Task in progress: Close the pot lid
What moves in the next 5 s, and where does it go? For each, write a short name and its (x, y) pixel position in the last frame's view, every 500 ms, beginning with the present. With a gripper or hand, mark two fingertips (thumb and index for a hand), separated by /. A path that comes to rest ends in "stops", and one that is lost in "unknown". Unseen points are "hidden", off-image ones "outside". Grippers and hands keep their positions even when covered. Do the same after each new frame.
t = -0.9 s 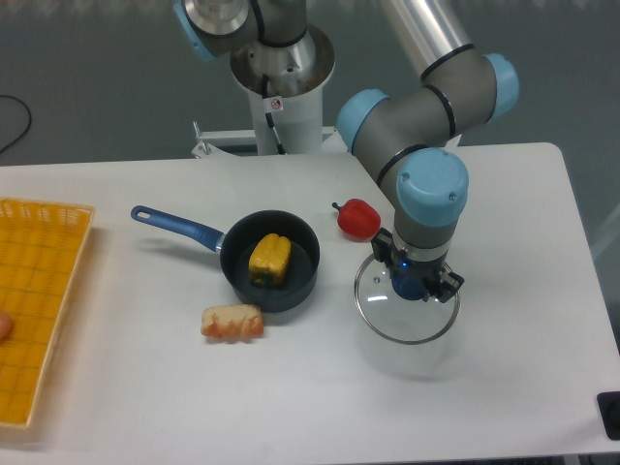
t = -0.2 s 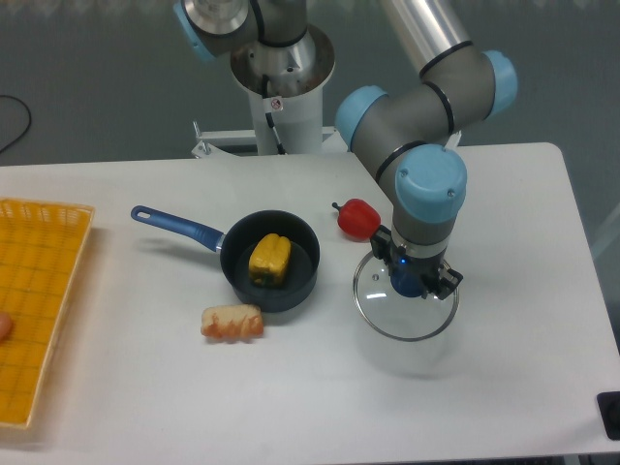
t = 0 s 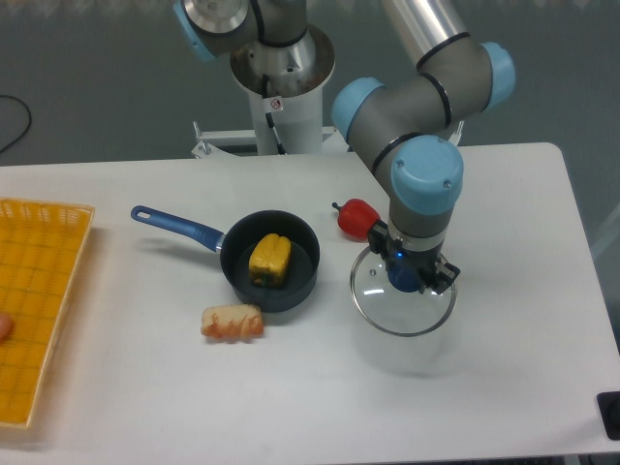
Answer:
glass lid with blue knob: (403, 290) (357, 286) (311, 282) (284, 269) (266, 258) (261, 253) (261, 251) (265, 253) (268, 254) stops
gripper: (423, 287)/(395, 269) (381, 290)/(353, 273) (331, 280)/(305, 262) (289, 273)/(266, 255) (275, 258)/(254, 240) (271, 254)/(251, 236) (271, 251)/(251, 233) (276, 251)/(256, 233) (283, 253)/(263, 235) (282, 252)/(261, 234) (286, 256)/(261, 235)

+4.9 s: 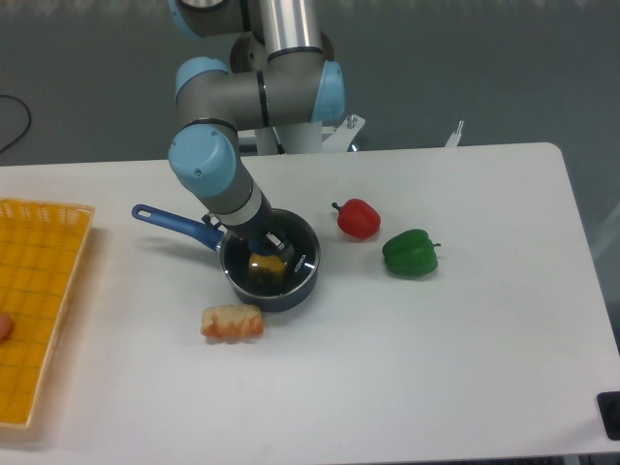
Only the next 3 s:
human hand: outside outside outside (292, 304)/(262, 252) (289, 290)/(262, 243) (285, 272)/(262, 231) (282, 260)/(262, 224)
gripper: (283, 255)/(261, 236) (295, 261)/(260, 231) (308, 266)/(269, 237) (320, 256)/(278, 228) (312, 254)/(269, 225) (396, 249)/(354, 215) (460, 236)/(416, 202)

